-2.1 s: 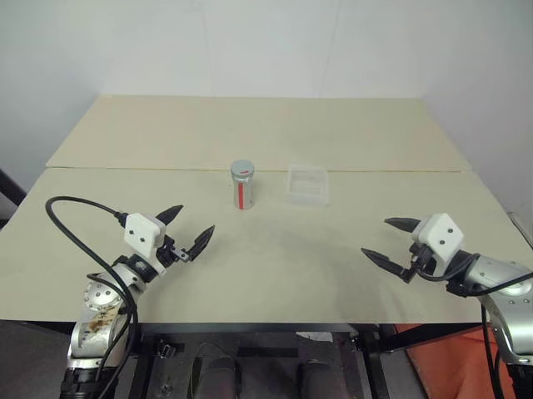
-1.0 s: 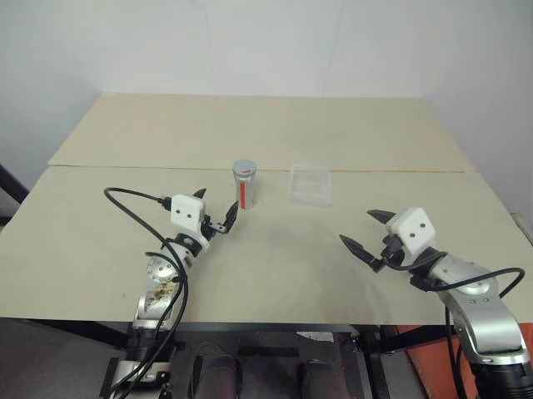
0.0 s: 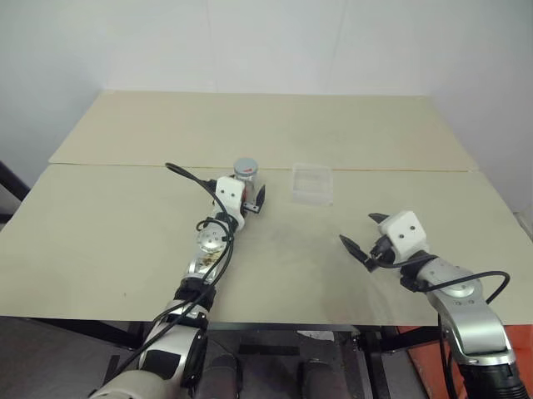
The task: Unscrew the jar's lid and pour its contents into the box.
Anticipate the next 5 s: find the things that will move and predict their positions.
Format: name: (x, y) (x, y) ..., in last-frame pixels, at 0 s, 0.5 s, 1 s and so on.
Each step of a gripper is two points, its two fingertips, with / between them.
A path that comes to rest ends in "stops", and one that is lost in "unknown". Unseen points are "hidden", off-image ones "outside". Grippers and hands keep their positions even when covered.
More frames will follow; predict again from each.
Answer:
silver jar with red stripe: (247, 187) (247, 187) (244, 190) (276, 216) (282, 217) (286, 220) (286, 221) (288, 225) (292, 234) (290, 234) (292, 229)
gray round lid with red mark: (246, 166) (246, 166) (244, 169) (278, 197) (285, 198) (289, 200) (289, 201) (291, 207) (294, 215) (292, 215) (293, 210)
left gripper: (234, 175)/(265, 185) (236, 175)/(259, 180) (236, 176)/(258, 178) (272, 198)/(288, 213) (278, 199)/(296, 214) (283, 201)/(301, 217) (283, 203)/(300, 219) (285, 208)/(302, 226) (289, 216)/(306, 237) (288, 215)/(304, 235) (288, 210)/(308, 228)
right gripper: (368, 214)/(339, 234) (370, 214)/(340, 234) (356, 212)/(327, 229) (311, 180)/(279, 199) (298, 182)/(268, 204) (294, 186)/(265, 208) (293, 186)/(267, 206) (289, 193)/(274, 214) (282, 202)/(283, 231) (283, 199)/(289, 230) (307, 178)/(307, 218)

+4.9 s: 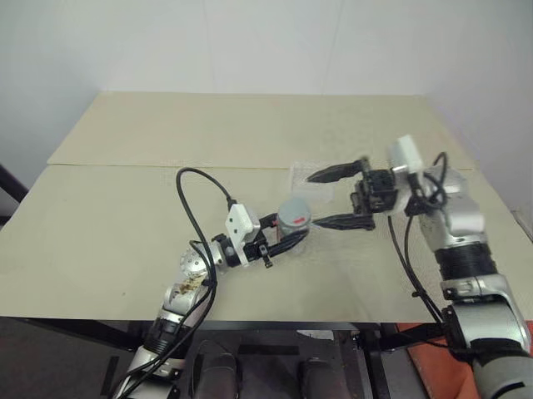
silver jar with red stripe: (292, 231) (289, 220) (287, 216) (288, 216) (287, 216) (289, 227) stops
gray round lid with red mark: (294, 213) (291, 201) (288, 197) (290, 198) (289, 198) (291, 209) stops
left gripper: (289, 212)/(309, 230) (285, 202)/(303, 220) (282, 199)/(301, 214) (283, 199)/(301, 216) (282, 199)/(300, 217) (286, 211)/(301, 230) stops
right gripper: (306, 180)/(311, 222) (309, 172)/(287, 204) (300, 176)/(266, 204) (297, 175)/(264, 198) (291, 178)/(267, 195) (282, 191)/(272, 219) (276, 196)/(283, 228) (285, 185)/(294, 226) (304, 183)/(305, 228) (293, 181)/(276, 222) (295, 183)/(275, 219)

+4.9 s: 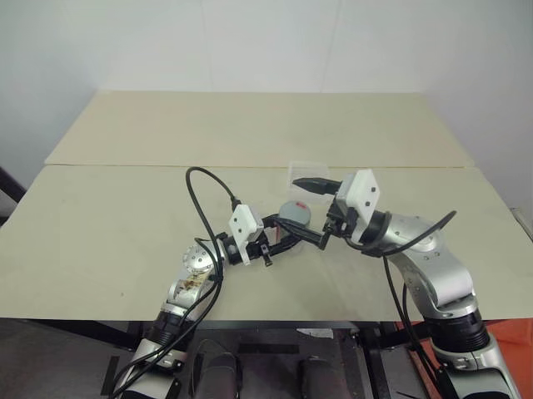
right gripper: (292, 182)/(273, 219) (305, 185)/(285, 219) (319, 177)/(298, 213) (295, 183)/(275, 220) (291, 187)/(271, 220) (303, 192)/(283, 224) (322, 192)/(300, 221) (318, 191)/(296, 222) (303, 192)/(281, 225) (295, 191)/(273, 221) (291, 193)/(273, 220)

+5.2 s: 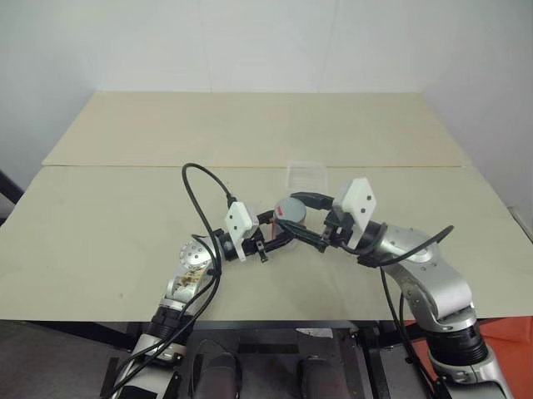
silver jar with red stripe: (287, 228) (286, 231) (283, 226) (279, 216) (271, 203) (256, 156) (273, 142) (284, 135) (286, 121) (261, 134) (235, 152)
gray round lid with red mark: (290, 210) (292, 207) (320, 211) (354, 229) (353, 236) (358, 235) (361, 237) (361, 239) (360, 235) (357, 234) (356, 233)
left gripper: (284, 210)/(301, 230) (283, 215)/(301, 235) (280, 210)/(299, 229) (275, 201)/(294, 218) (267, 190)/(284, 206) (252, 146)/(266, 158) (277, 126)/(282, 136) (289, 128)/(298, 133) (289, 111)/(295, 118) (255, 120)/(273, 128) (226, 140)/(249, 145)
right gripper: (290, 195)/(275, 220) (290, 192)/(278, 218) (321, 197)/(306, 215) (359, 217)/(340, 229) (362, 218)/(334, 235) (362, 203)/(330, 217) (363, 209)/(331, 220) (366, 216)/(334, 229) (369, 221)/(336, 232) (363, 218)/(330, 229) (354, 212)/(321, 225)

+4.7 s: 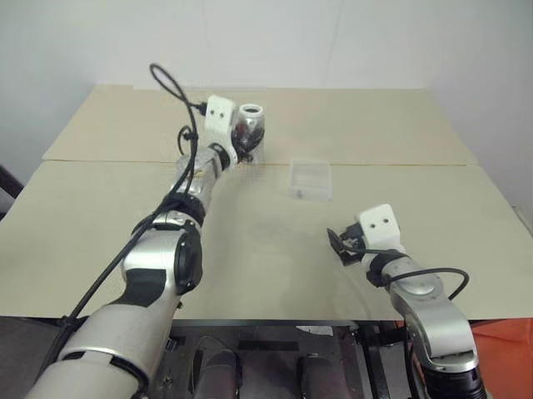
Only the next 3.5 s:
silver jar with red stripe: (251, 135) (225, 163) (228, 169) (232, 176) (235, 179) stops
left gripper: (242, 121)/(264, 127) (216, 152)/(238, 156) (218, 161)/(242, 168) (220, 169)/(247, 180) (201, 188)/(229, 204) (189, 200)/(217, 224) (182, 200)/(211, 230) (174, 199)/(206, 228)
right gripper: (359, 216)/(326, 228) (351, 209)/(318, 223) (349, 210)/(316, 224) (346, 211)/(314, 225) (345, 209)/(315, 226) (373, 208)/(352, 237) (392, 210)/(378, 245) (390, 211)/(377, 246)

